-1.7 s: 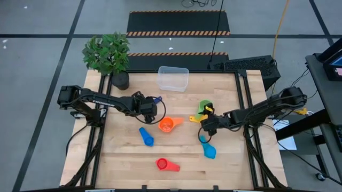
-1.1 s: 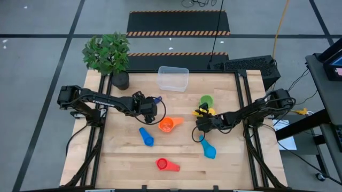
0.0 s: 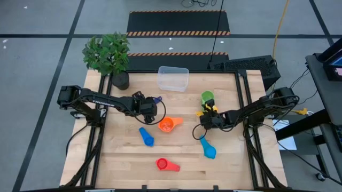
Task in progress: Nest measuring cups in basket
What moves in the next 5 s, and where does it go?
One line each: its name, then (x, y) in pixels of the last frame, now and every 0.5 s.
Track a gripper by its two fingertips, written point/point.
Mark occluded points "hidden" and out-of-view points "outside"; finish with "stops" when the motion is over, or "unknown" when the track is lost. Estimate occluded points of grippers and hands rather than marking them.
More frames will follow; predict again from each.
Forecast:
green measuring cup: (207, 101) (210, 102) (214, 106) (216, 113) (214, 115) (211, 119) (207, 124) (205, 128) (204, 131) (202, 134) (200, 135)
yellow measuring cup: (207, 111) (208, 112) (205, 114) (201, 117) stops
robot's left gripper: (146, 100)/(151, 110) (146, 100)/(151, 110) (146, 100)/(151, 110) (146, 100)/(151, 110) (148, 100)/(153, 111) (158, 102)/(163, 114) (173, 105)/(176, 117) (179, 107)/(181, 121) (181, 111)/(182, 127) (185, 114)/(186, 130) (198, 121)/(199, 137)
robot's right gripper: (203, 110)/(202, 105) (203, 109)/(202, 106) (203, 107)/(203, 107) (203, 106)/(203, 106) (201, 108)/(201, 108) (199, 112)/(199, 112) (197, 119)/(197, 119) (198, 121)/(198, 121) (199, 123)/(199, 123) (196, 125)/(196, 125) (195, 126)/(195, 126)

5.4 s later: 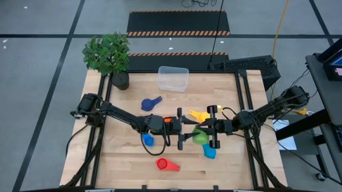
green measuring cup: (200, 135) (198, 129) (186, 123) (175, 116) (171, 118) (171, 120) (170, 120) (170, 118) (171, 117) (177, 117) (185, 117)
robot's left gripper: (199, 124)/(199, 133) (196, 122)/(196, 123) (172, 105)/(172, 105) (173, 109)/(173, 109) (172, 116)/(173, 116) (172, 117)/(172, 117) (171, 117)/(171, 117) (171, 116)/(171, 117) (170, 117)/(172, 125) (167, 119)/(169, 128) (171, 119)/(173, 127)
robot's right gripper: (196, 126)/(196, 126) (194, 124)/(194, 122) (191, 120)/(194, 112) (181, 123)/(184, 116) (179, 121)/(182, 114) (176, 119)/(178, 114) (175, 119)/(175, 116) (175, 118)/(175, 118) (177, 118)/(177, 118) (184, 115)/(184, 115) (198, 113)/(198, 113)

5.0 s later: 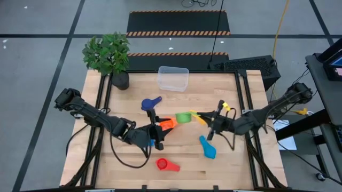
green measuring cup: (185, 117) (190, 121) (194, 132) (196, 140) (196, 140) (196, 140) (192, 140) (187, 136) (184, 131) stops
robot's left gripper: (171, 119)/(173, 127) (175, 121)/(177, 131) (179, 126)/(180, 136) (184, 134)/(185, 144) (182, 138)/(183, 144) (183, 138)/(183, 142) (179, 137)/(179, 138) (171, 134)/(171, 134) (171, 130)/(171, 130) (171, 129)/(171, 130) (167, 123)/(170, 129)
robot's right gripper: (198, 113)/(198, 113) (206, 114)/(206, 114) (209, 125)/(209, 125) (212, 132)/(212, 132) (213, 129)/(213, 129) (212, 130)/(212, 130) (209, 132)/(209, 130) (205, 128)/(206, 121) (200, 126)/(202, 119) (201, 123)/(201, 122) (201, 121)/(201, 121)

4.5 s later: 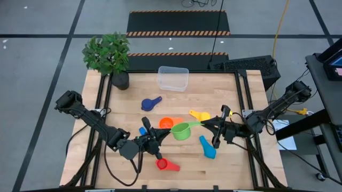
green measuring cup: (184, 130) (183, 131) (182, 131) (179, 131) (174, 128) (169, 125) (167, 124) stops
robot's left gripper: (171, 129)/(171, 130) (167, 123)/(170, 129) (156, 117)/(159, 125) (155, 116)/(157, 122) (150, 110)/(153, 116) (147, 108)/(151, 113) (151, 110)/(154, 115) (164, 123)/(165, 129) (167, 123)/(168, 129) stops
robot's right gripper: (201, 123)/(201, 122) (201, 121)/(201, 121) (200, 119)/(201, 119) (195, 122)/(195, 122) (186, 118)/(186, 118) (179, 119)/(179, 119) (176, 118)/(176, 118) (176, 118)/(176, 118) (177, 119)/(177, 117) (178, 119)/(178, 115) (179, 116)/(179, 112)

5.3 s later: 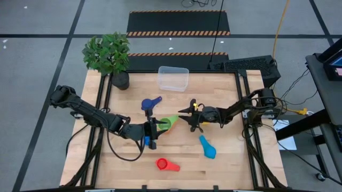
robot's left gripper: (167, 123)/(168, 129) (167, 128)/(167, 134) (165, 137)/(165, 143) (160, 129)/(161, 134) (157, 122)/(158, 128) (152, 118)/(153, 123) (149, 116)/(150, 121) (154, 118)/(156, 123) (156, 111)/(158, 116) (151, 99)/(154, 103) (144, 99)/(148, 104)
robot's right gripper: (178, 116)/(178, 112) (177, 115)/(178, 109) (178, 113)/(179, 107) (178, 114)/(179, 108) (178, 114)/(179, 108) (181, 111)/(181, 106) (186, 114)/(187, 107) (189, 116)/(190, 109) (190, 115)/(192, 108) (191, 119)/(193, 112) (192, 123)/(193, 116)

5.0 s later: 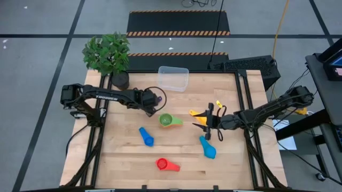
navy blue measuring cup: (151, 103) (150, 104) (147, 106) hidden hidden (143, 110) (143, 109) (146, 109) (145, 110) (159, 104) (158, 103)
robot's left gripper: (144, 99)/(148, 104) (146, 92)/(153, 100) (144, 94)/(150, 100) (145, 103)/(150, 110) (144, 106)/(150, 113) (131, 105)/(138, 111) (138, 105)/(144, 112) (132, 106)/(138, 112) (135, 110)/(142, 115) (151, 106)/(157, 112) (145, 105)/(151, 111)
robot's right gripper: (192, 123)/(193, 116) (192, 123)/(193, 117) (192, 123)/(193, 116) (191, 119)/(192, 112) stops

